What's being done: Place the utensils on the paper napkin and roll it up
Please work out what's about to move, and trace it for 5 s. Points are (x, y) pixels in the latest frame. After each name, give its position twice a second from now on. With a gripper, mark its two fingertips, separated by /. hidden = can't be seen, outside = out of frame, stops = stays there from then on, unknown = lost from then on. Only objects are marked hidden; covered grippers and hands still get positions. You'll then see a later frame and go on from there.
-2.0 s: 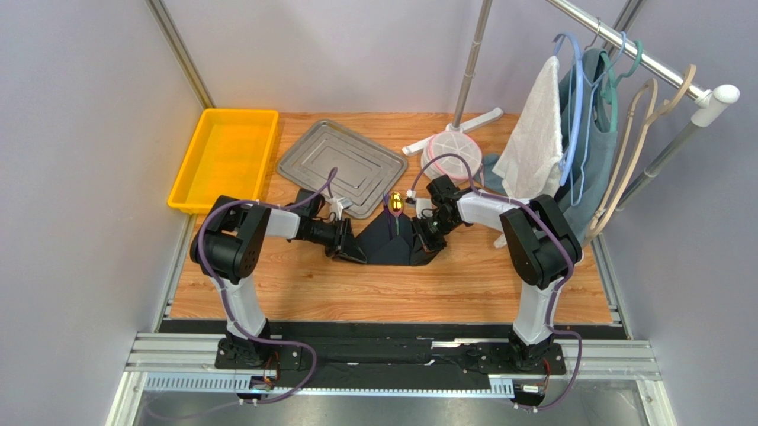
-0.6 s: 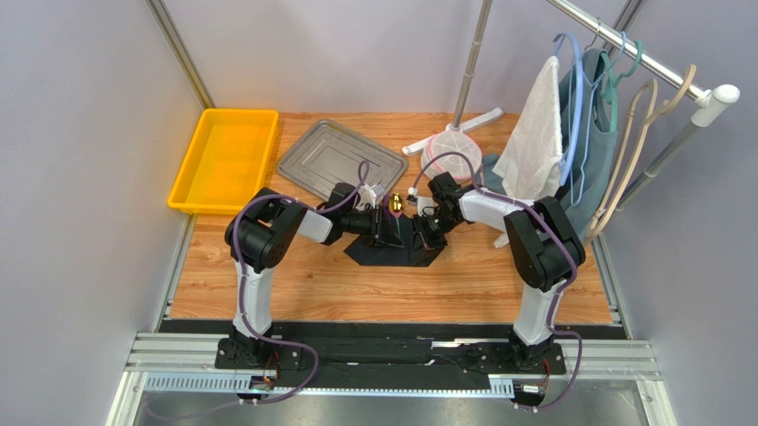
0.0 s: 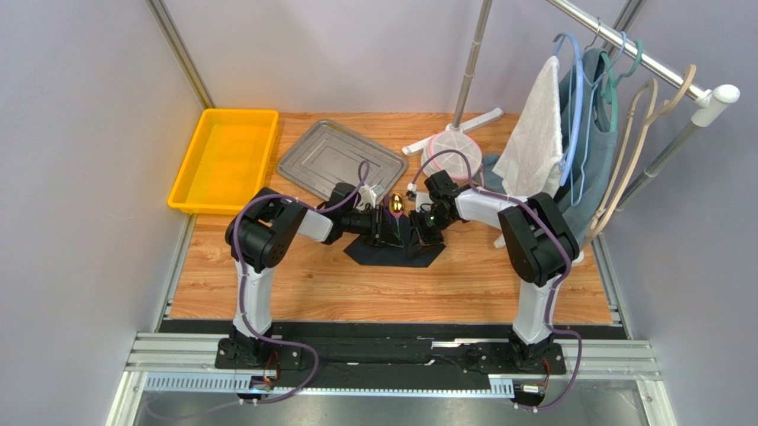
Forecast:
robot's right gripper: (408, 256)/(409, 256) (418, 250)/(428, 249) (425, 252)/(451, 251) (415, 245)/(435, 248) (411, 242)/(422, 245) (411, 244)/(424, 249) (414, 248)/(427, 254) (414, 239)/(426, 247) (418, 244)/(430, 250) (424, 247)/(424, 247) (409, 245)/(409, 245)

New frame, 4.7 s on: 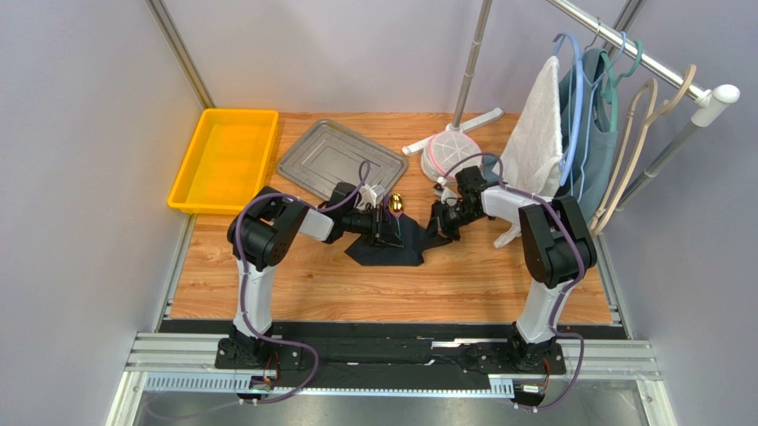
robot's left gripper: (402, 245)/(403, 244) (402, 245)/(403, 244) (399, 239)/(401, 239) (389, 249)/(390, 249) (388, 252)/(388, 252) (388, 253)/(388, 253) (387, 252)/(388, 251) (375, 231)/(380, 228) (389, 228)/(391, 227) (392, 236)/(393, 236) (388, 242)/(388, 242)
robot's right gripper: (419, 247)/(419, 247) (405, 249)/(405, 249) (408, 253)/(408, 253) (408, 253)/(408, 253) (401, 251)/(401, 251) (392, 251)/(392, 251) (390, 252)/(393, 253) (384, 248)/(394, 253) (387, 250)/(393, 253) (387, 251)/(393, 253) (389, 245)/(395, 246)

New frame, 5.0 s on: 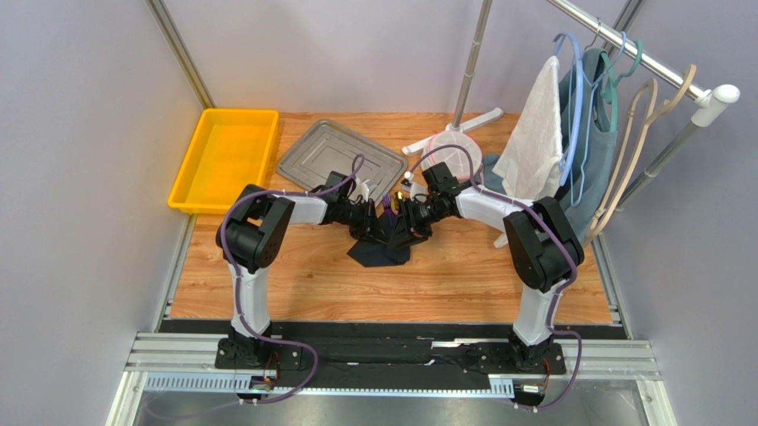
robot's right gripper: (389, 245)/(395, 247) (400, 262)/(402, 263) (396, 244)/(398, 244) (390, 219)/(390, 219) (388, 223)/(388, 223) (391, 223)/(391, 223) (396, 225)/(396, 225) (393, 222)/(395, 222) (394, 232)/(395, 232) (393, 238)/(393, 238) (391, 238)/(391, 238)

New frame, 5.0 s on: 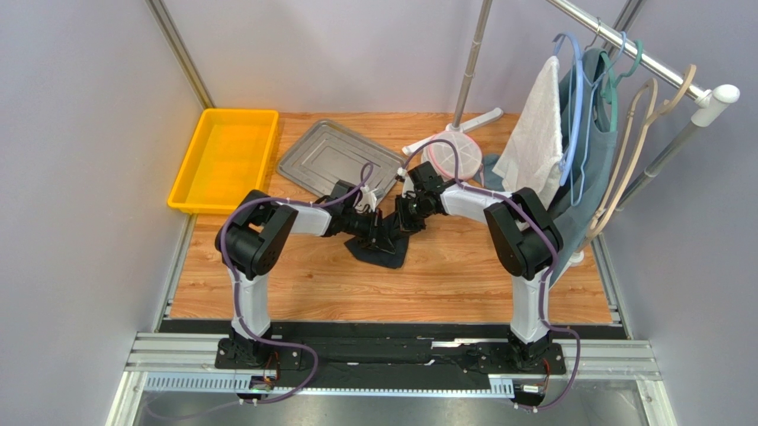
robot's left gripper: (394, 251)/(394, 251) (394, 252)/(394, 252) (394, 252)/(394, 252) (391, 244)/(393, 244) (390, 251)/(390, 251) (391, 251)/(391, 251) (385, 249)/(390, 249) (341, 244)/(357, 243) (360, 257)/(371, 253) (383, 251)/(393, 248) (365, 251)/(373, 247)

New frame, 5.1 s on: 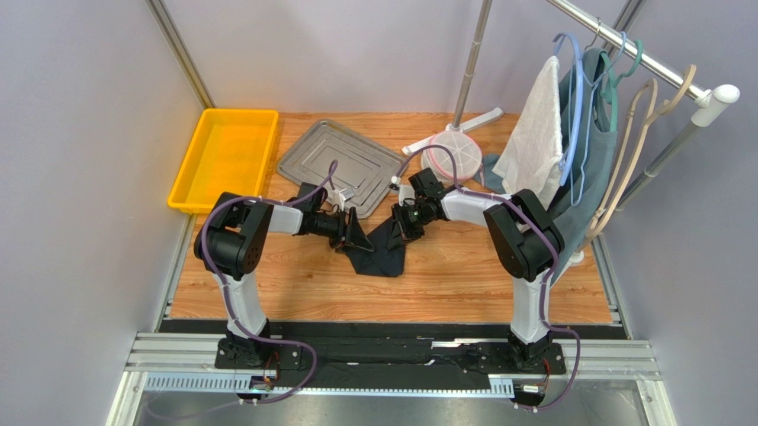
black paper napkin: (380, 250) (379, 251) (381, 250) (386, 249) (391, 250) (394, 254) (394, 254) (394, 252) (395, 257) stops
purple metallic utensil: hidden (393, 231) (393, 231) (393, 231) (400, 238) (416, 253) (416, 253) hidden hidden hidden hidden
robot's left gripper: (365, 254)/(373, 249) (359, 262)/(366, 257) (359, 262)/(365, 258) (384, 255)/(384, 255) (387, 258)/(387, 258) (381, 253)/(381, 253) (381, 253)/(381, 253) (384, 248)/(384, 248) (394, 266)/(394, 266) (399, 272)/(399, 272) (399, 273)/(399, 273)
robot's right gripper: (389, 248)/(389, 248) (388, 249)/(388, 249) (388, 249)/(388, 249) (388, 249)/(388, 249) (391, 250)/(391, 250) (404, 247)/(405, 247) (406, 253)/(407, 253) (406, 254)/(406, 254) (406, 254)/(406, 254) (405, 254)/(405, 254) (412, 251)/(413, 251)

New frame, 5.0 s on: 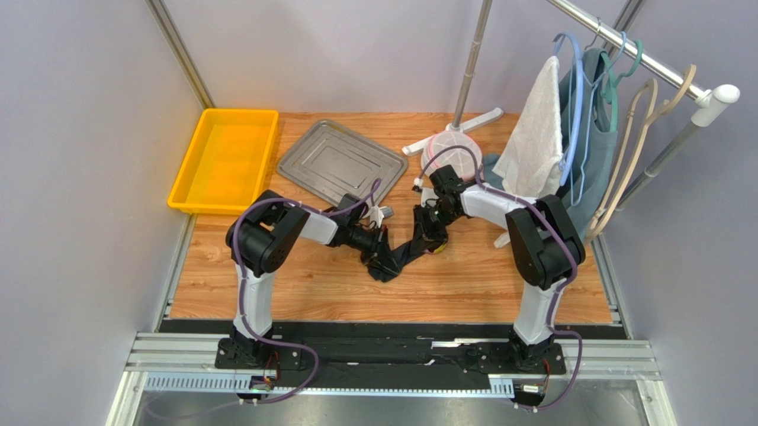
robot's left gripper: (399, 273)/(399, 273) (399, 273)/(399, 273) (399, 274)/(399, 274) (399, 273)/(399, 273) (399, 274)/(399, 274) (402, 280)/(402, 280) (403, 284)/(403, 284) (402, 284)/(402, 284) (399, 281)/(404, 282) (385, 256)/(391, 256) (382, 269)/(383, 268)
robot's right gripper: (412, 251)/(413, 251) (409, 236)/(411, 237) (411, 242)/(412, 243) (417, 248)/(417, 248) (413, 252)/(413, 252) (413, 252)/(413, 252) (419, 248)/(419, 248) (411, 242)/(412, 242) (413, 260)/(414, 260) (413, 260)/(413, 260) (398, 242)/(398, 242)

